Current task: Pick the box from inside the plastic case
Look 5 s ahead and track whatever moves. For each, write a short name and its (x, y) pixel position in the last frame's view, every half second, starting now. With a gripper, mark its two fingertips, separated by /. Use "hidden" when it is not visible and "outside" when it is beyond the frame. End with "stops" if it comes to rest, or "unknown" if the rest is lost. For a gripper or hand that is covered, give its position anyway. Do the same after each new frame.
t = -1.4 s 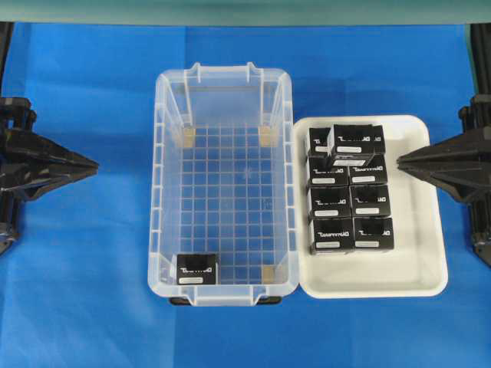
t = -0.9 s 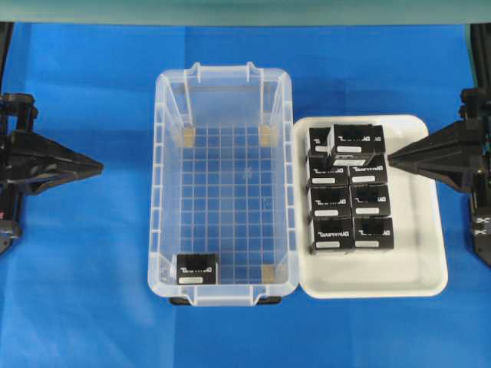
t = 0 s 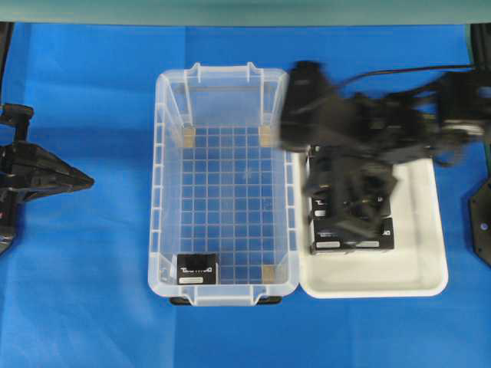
small black box with white label: (197, 269) (197, 269) (197, 269) (197, 269) (197, 269) (198, 265) (199, 238) (200, 224) (203, 205) (262, 167) (331, 161)
robot's left gripper: (83, 173)/(83, 173) (81, 173)/(81, 173) (76, 171)/(76, 171) (76, 170)/(76, 170) (76, 167)/(76, 167) (77, 166)/(77, 166) (77, 166)/(77, 166) (76, 167)/(76, 167) (71, 165)/(71, 165) stops
robot's right gripper: (309, 194)/(309, 193) (254, 222)/(254, 218) (221, 259)/(220, 214) (205, 274)/(205, 230) (192, 284)/(192, 242) (190, 290)/(189, 247) (192, 249)/(193, 208) (193, 247)/(193, 208) (194, 234)/(193, 203) (238, 175)/(231, 139) (340, 185)/(329, 150)

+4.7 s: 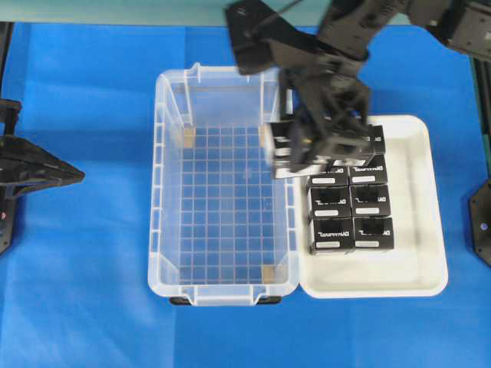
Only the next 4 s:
small black box with white label: (294, 149) (357, 170) (358, 193) (356, 191) stops
robot's left gripper: (71, 165)/(71, 165) (71, 159)/(71, 159) (71, 155)/(71, 155) (71, 155)/(71, 155) (71, 155)/(71, 155) (68, 153)/(68, 153) (67, 153)/(67, 153) (59, 150)/(59, 150) (53, 149)/(53, 149)
robot's right gripper: (289, 171)/(279, 135) (355, 190)/(347, 155) (356, 212)/(350, 180) (351, 210)/(346, 178) (347, 213)/(341, 167) (348, 204)/(342, 155) (383, 179)/(378, 117) (426, 167)/(425, 101) (432, 171)/(432, 105)

